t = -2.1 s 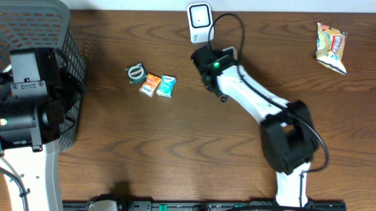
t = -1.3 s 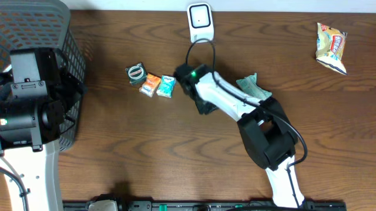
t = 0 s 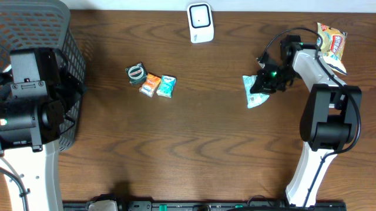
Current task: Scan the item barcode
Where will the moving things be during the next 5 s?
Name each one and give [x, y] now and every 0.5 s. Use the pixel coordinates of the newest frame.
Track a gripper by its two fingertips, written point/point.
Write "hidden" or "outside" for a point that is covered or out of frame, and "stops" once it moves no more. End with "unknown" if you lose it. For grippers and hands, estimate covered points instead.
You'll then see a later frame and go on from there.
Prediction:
pale green wipes packet: [256, 91] [253, 91] [239, 101] [231, 107] [234, 104] [237, 102] [240, 102] [243, 101] [224, 60] [204, 14] [201, 10]
robot's right gripper: [253, 91]/[253, 91] [255, 86]/[256, 86] [236, 101]/[243, 99] [228, 102]/[228, 102] [254, 91]/[254, 90] [229, 103]/[245, 98] [237, 91]/[252, 90] [244, 97]/[249, 97] [231, 67]/[231, 67] [211, 8]/[211, 8] [205, 6]/[205, 6]

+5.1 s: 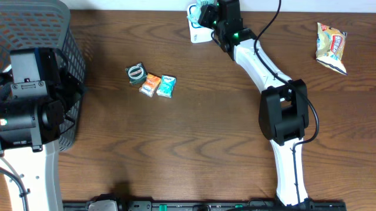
pale green wipes packet: [200, 12] [210, 19] [292, 36] [340, 69] [352, 85] stops
teal tissue pack: [166, 86] [166, 86] [166, 86] [166, 86] [166, 86] [166, 86] [166, 86] [174, 89] [188, 93] [202, 97] [207, 99]
robot's right gripper: [204, 8]/[204, 8] [208, 15]/[208, 15] [314, 19]/[314, 19] [369, 72]/[370, 72] [336, 66]/[348, 77] [291, 37]/[302, 44] [179, 63]/[187, 62] [167, 88]/[171, 87] [204, 97]/[208, 96] [191, 93]/[203, 90] [200, 100]/[207, 98]

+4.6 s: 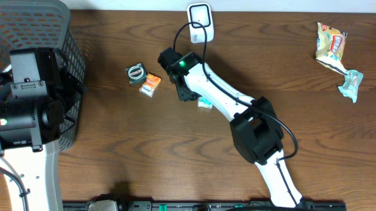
teal tissue pack: [206, 98] [208, 99] [207, 99] [204, 99] [209, 98] [209, 98] [210, 99] [211, 80] [212, 71] [211, 70] [207, 72]
robot's right gripper: [193, 94]/[204, 92] [205, 99]/[205, 99] [192, 86]/[192, 86] [199, 99]/[199, 100] [218, 86]/[234, 90] [205, 90]/[218, 90] [210, 99]/[213, 99] [211, 80]/[211, 80] [213, 70]/[213, 70] [212, 71]/[212, 71] [209, 73]/[209, 73]

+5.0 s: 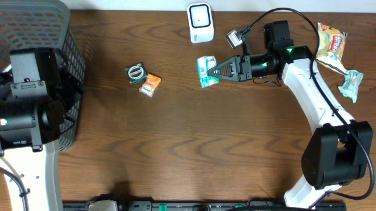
teal tissue pack: [207, 72] [206, 90] hidden hidden hidden hidden hidden [337, 81] [329, 85] stops
robot's right gripper: [209, 73]/[209, 73] [209, 90]/[209, 90] [208, 32]/[208, 32] outside [204, 17]/[204, 17] [214, 19]/[214, 19] [303, 46]/[303, 46] [346, 78]/[346, 78] [332, 74]/[338, 83] [287, 64]/[293, 70] [201, 58]/[221, 60]

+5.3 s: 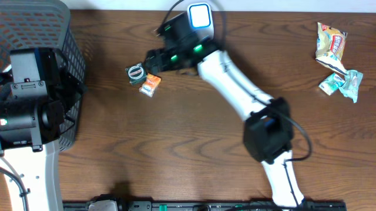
orange tissue pack: [150, 85] [152, 87] [193, 98] [198, 99] [199, 94] [198, 85] [203, 95] [207, 101] [210, 100] [212, 100] [220, 94]
robot's right gripper: [144, 66]/[164, 63] [151, 85]/[159, 84] [196, 96]/[204, 94] [189, 98]/[201, 95] [198, 100]/[198, 100] [195, 85]/[195, 85] [216, 102]/[219, 104] [220, 97]/[226, 98] [206, 98]/[212, 99] [212, 105]/[212, 105] [220, 89]/[220, 89]

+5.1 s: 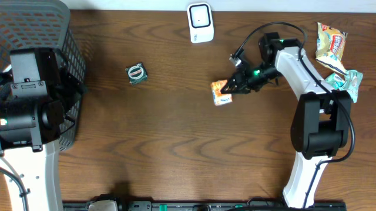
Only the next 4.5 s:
orange tissue pack: [222, 93] [223, 98] [224, 104] [225, 106] stops
robot's right gripper: [223, 93]/[223, 93] [223, 103]/[229, 104] [225, 95]/[234, 97] [220, 104]/[227, 105] [226, 106]/[232, 107] [227, 101]/[234, 102] [226, 107]/[234, 108] [225, 108]/[230, 108] [227, 105]/[240, 107] [220, 104]/[231, 105]

